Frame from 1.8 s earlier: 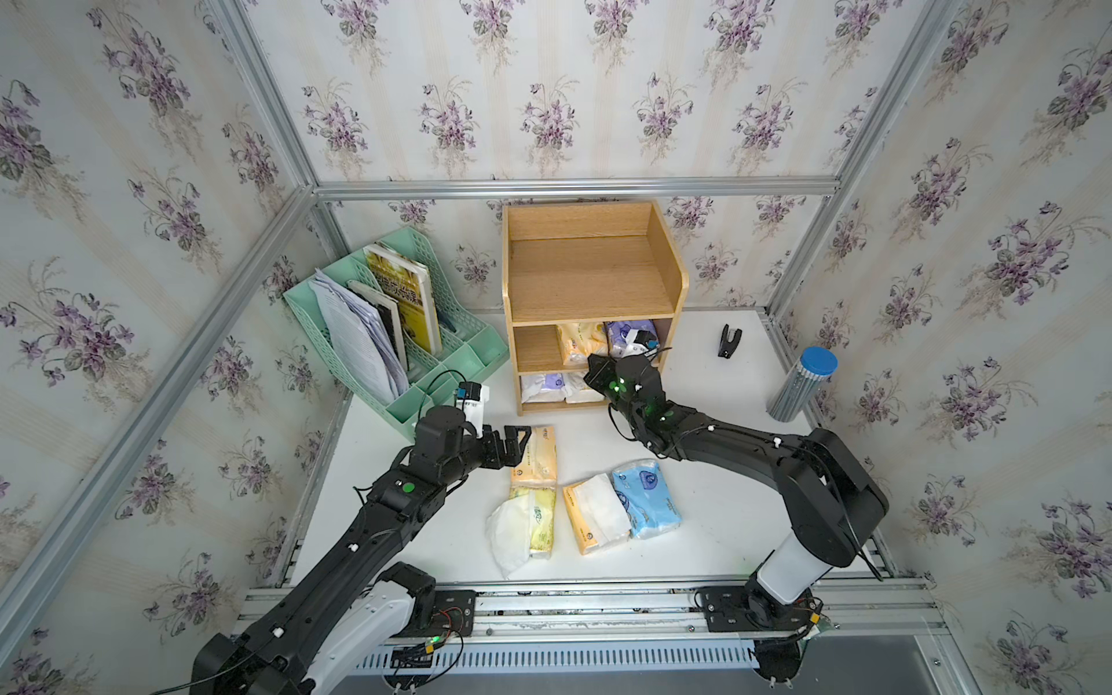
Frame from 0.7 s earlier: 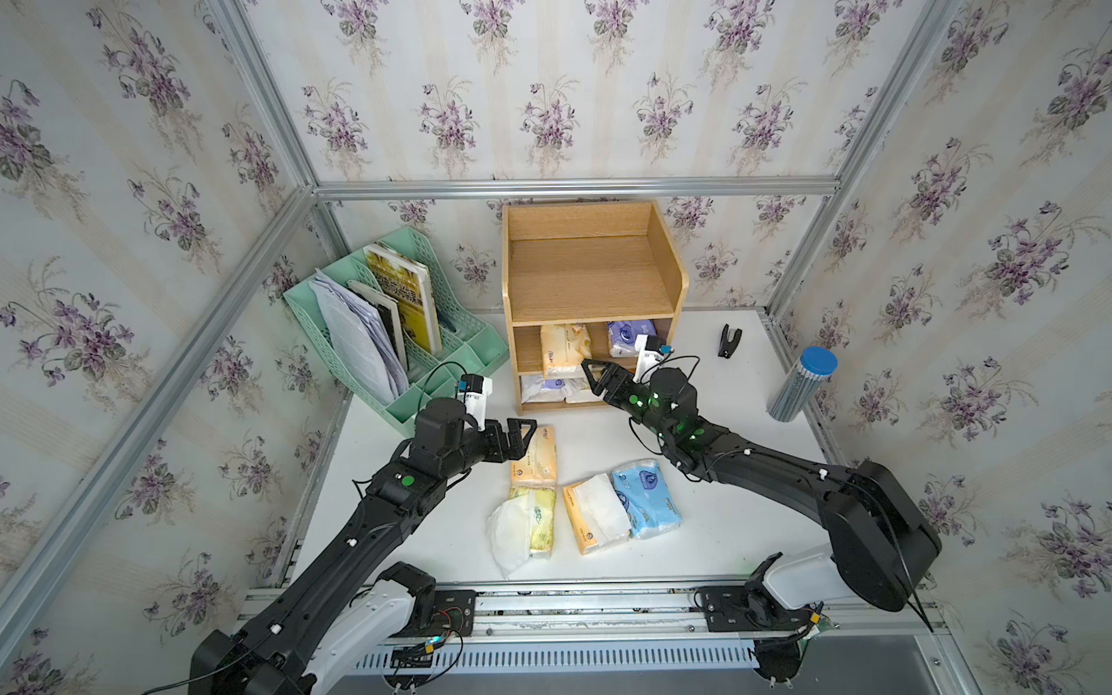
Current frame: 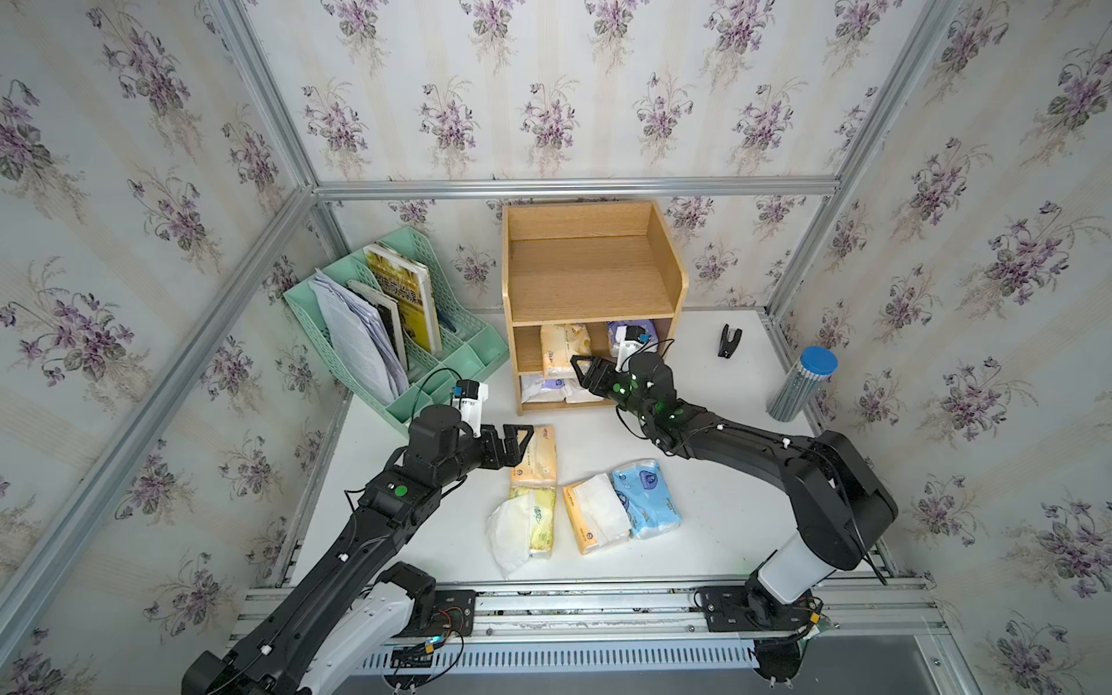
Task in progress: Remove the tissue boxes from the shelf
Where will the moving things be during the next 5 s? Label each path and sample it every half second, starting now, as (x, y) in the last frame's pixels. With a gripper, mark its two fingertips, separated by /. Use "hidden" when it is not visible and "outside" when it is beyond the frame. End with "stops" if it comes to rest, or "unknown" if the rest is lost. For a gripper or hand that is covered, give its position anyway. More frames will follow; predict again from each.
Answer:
pale orange tissue pack: (566, 346) (566, 356) (573, 415) (585, 432) (589, 440) (585, 445) (580, 449) stops
robot's left gripper: (495, 428)/(532, 430) (489, 431)/(527, 431) (480, 441)/(517, 439) (482, 444)/(519, 441) (485, 445)/(523, 441) (486, 443)/(525, 440) (483, 447)/(522, 445) (485, 455)/(524, 452) (500, 455)/(536, 452) (492, 463)/(529, 461) (497, 445)/(535, 443)
robot's right gripper: (573, 358)/(591, 364) (582, 367)/(587, 368) (592, 420)/(595, 421) (606, 436)/(611, 437) (601, 436)/(627, 440) (591, 436)/(611, 437) (574, 461)/(593, 460) (595, 439)/(613, 440) (573, 433)/(594, 433) (563, 449)/(579, 446) (611, 402)/(630, 403)

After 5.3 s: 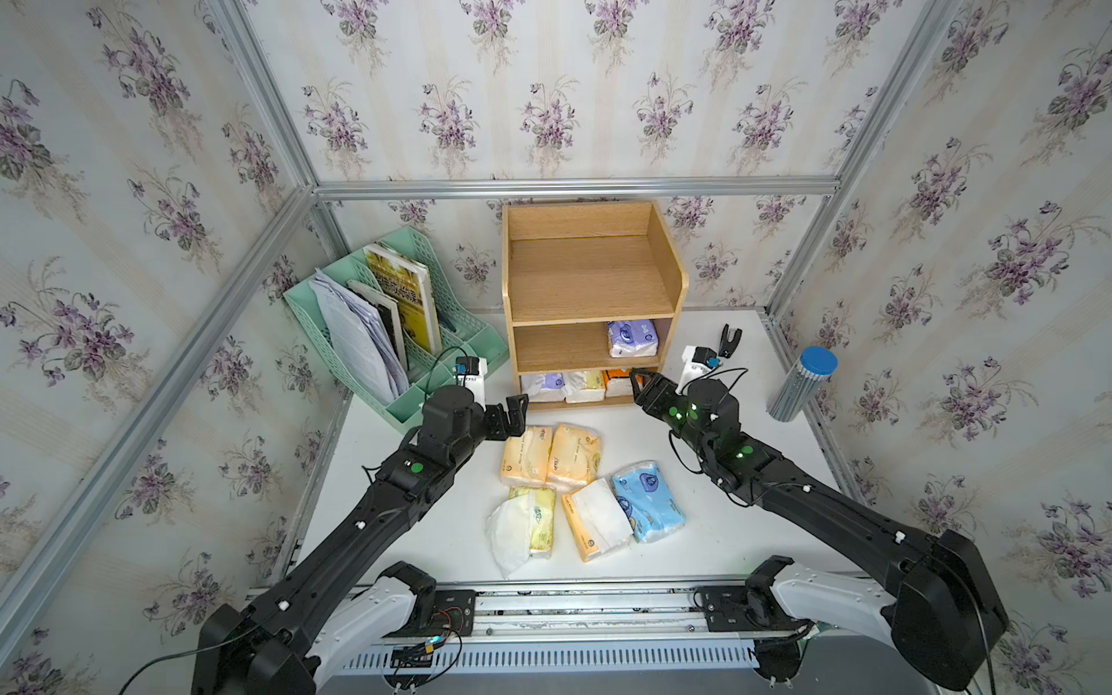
purple tissue pack: (632, 337) (632, 337) (634, 333) (633, 332) (627, 336) (614, 364) (621, 408) (634, 424) (631, 429) stops
robot's left gripper: (485, 398)/(527, 398) (502, 375)/(543, 377) (505, 378)/(546, 381) (505, 380)/(546, 383) (508, 381)/(548, 384) (511, 386)/(550, 388) (511, 388)/(550, 391) (517, 393)/(556, 396) (518, 394)/(558, 398) (502, 395)/(544, 399) (506, 378)/(549, 384)
robot's right gripper: (633, 371)/(651, 381) (626, 349)/(646, 365) (621, 341)/(641, 359) (624, 342)/(636, 353) (635, 357)/(637, 359) (632, 397)/(633, 398) (646, 435)/(647, 436) (648, 447)/(653, 450) (659, 413)/(681, 426) (652, 417)/(671, 424) (635, 447)/(651, 453)

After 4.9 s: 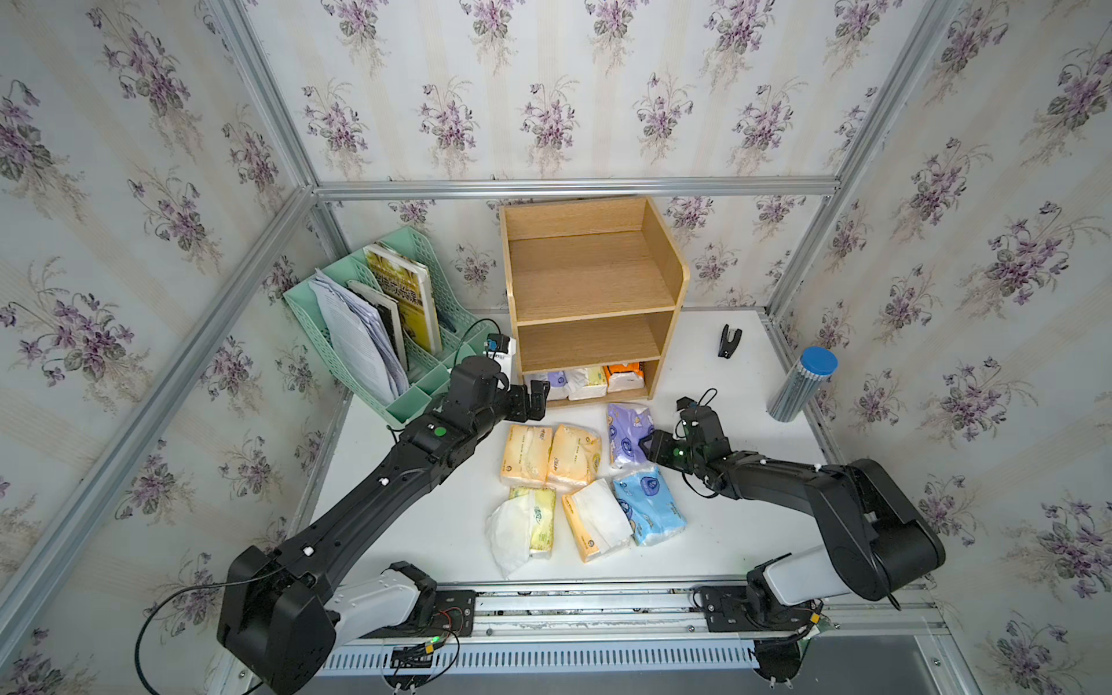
robot's left gripper: (505, 380)/(548, 385) (501, 374)/(545, 381) (495, 379)/(538, 385) (496, 380)/(539, 384) (503, 366)/(545, 370) (513, 353)/(555, 357) stops
robot's right gripper: (640, 443)/(656, 448) (635, 442)/(653, 448) (630, 425)/(649, 431) (621, 429)/(636, 430) (625, 415)/(639, 419) (576, 395)/(589, 402) (576, 385)/(590, 396) (579, 383)/(591, 397) (582, 383)/(591, 394) (592, 393)/(594, 395) (596, 394)/(603, 401)

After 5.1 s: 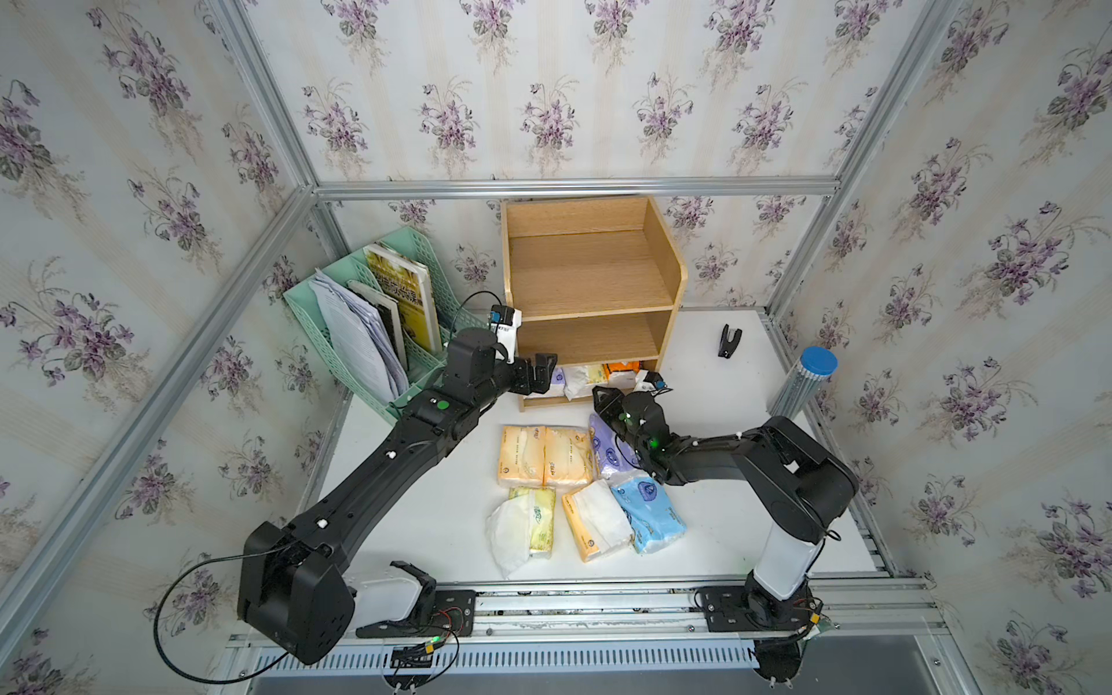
purple tissue pack: (613, 445) (613, 445) (613, 445) (613, 445) (615, 447) (625, 456) stops
yellow and white tissue pack: (584, 379) (584, 379) (582, 375) (584, 379) (588, 390) (593, 401) (594, 407) (594, 408) (588, 408) (584, 406) (594, 408)
blue tissue pack: (648, 511) (648, 511) (648, 511) (648, 511) (649, 513) (656, 524) stops
robot's right gripper: (595, 388)/(603, 396) (585, 375)/(595, 388) (580, 376)/(591, 391) (590, 386)/(590, 387) (597, 404)/(598, 405) (609, 420)/(610, 421) (609, 400)/(627, 411) (614, 397)/(635, 406) (601, 405)/(622, 409) (604, 399)/(607, 399) (611, 400)/(614, 401)

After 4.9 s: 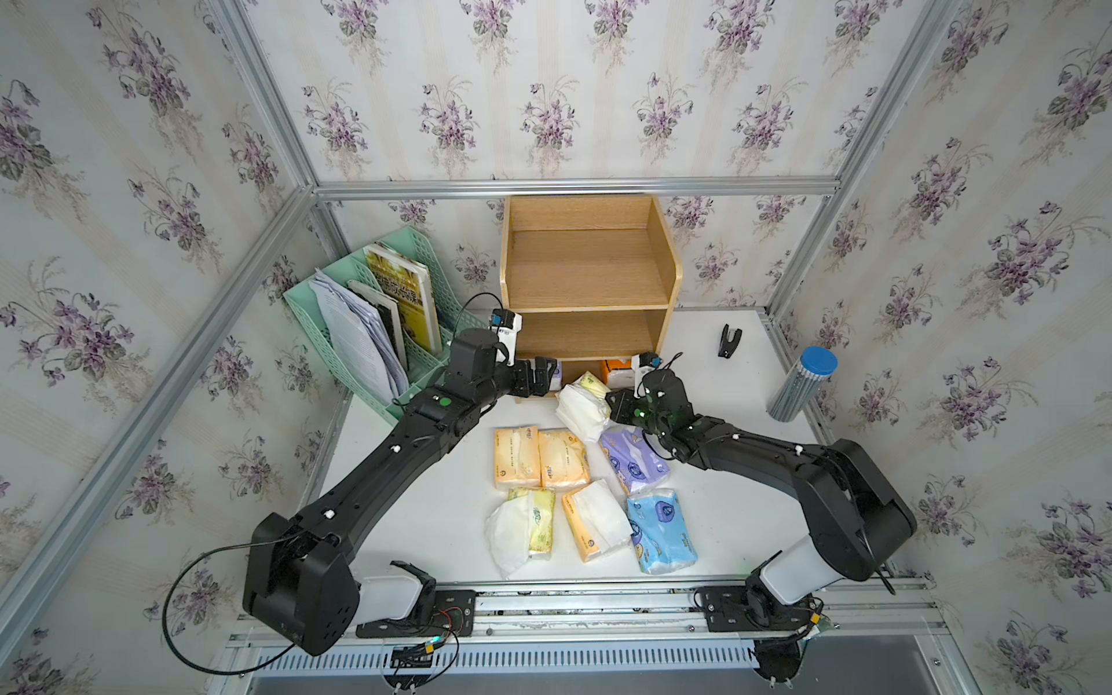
yellow and white tissue pack: (586, 405) (627, 422) (688, 450) (665, 457) stops
robot's left gripper: (515, 358)/(556, 363) (504, 362)/(546, 367) (503, 366)/(545, 370) (497, 367)/(539, 370) (490, 353)/(531, 356) (513, 346)/(552, 353) (496, 345)/(538, 354) (489, 325)/(530, 332) (501, 329)/(539, 337) (505, 334)/(542, 342) (506, 336)/(542, 344)
robot's right gripper: (607, 396)/(610, 397) (652, 411)/(656, 412) (714, 446)/(717, 448) (682, 454)/(694, 460) (678, 440)/(698, 450) (624, 415)/(641, 422) (584, 389)/(598, 397) (559, 378)/(572, 386) (555, 376)/(570, 385) (558, 372)/(571, 382) (551, 368)/(563, 378)

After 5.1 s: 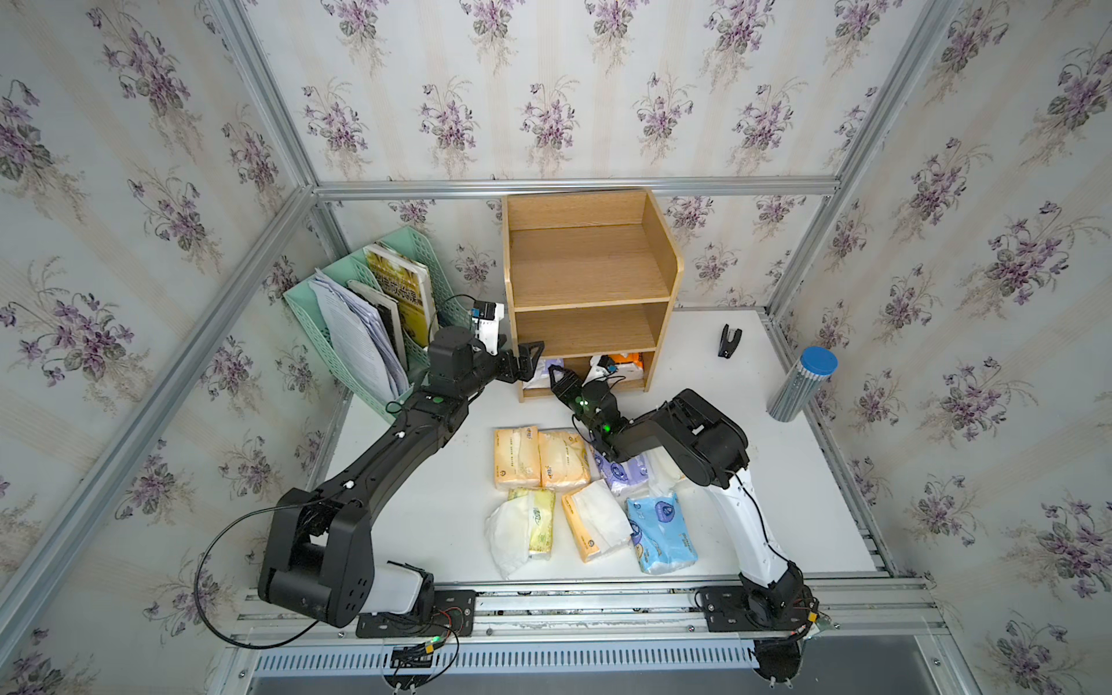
lavender and white tissue pack: (544, 374) (544, 374) (546, 382) (551, 389) (589, 408) (677, 416) (720, 430) (728, 441) (721, 436) (709, 445) (707, 447)
robot's left gripper: (506, 337)/(542, 345) (505, 339)/(541, 346) (495, 343)/(533, 348) (487, 347)/(527, 351) (485, 353)/(525, 356) (487, 355)/(527, 359) (488, 355)/(528, 360) (487, 359)/(528, 364) (487, 361)/(528, 368) (495, 356)/(535, 362) (501, 332)/(542, 337)
robot's right gripper: (550, 368)/(561, 377) (558, 372)/(559, 373) (563, 384)/(565, 385) (572, 391)/(574, 392) (614, 407)/(617, 408) (722, 411)/(726, 413) (734, 441)/(739, 444) (727, 413)/(761, 435) (712, 420)/(734, 431) (702, 425)/(730, 438) (636, 400)/(656, 405)

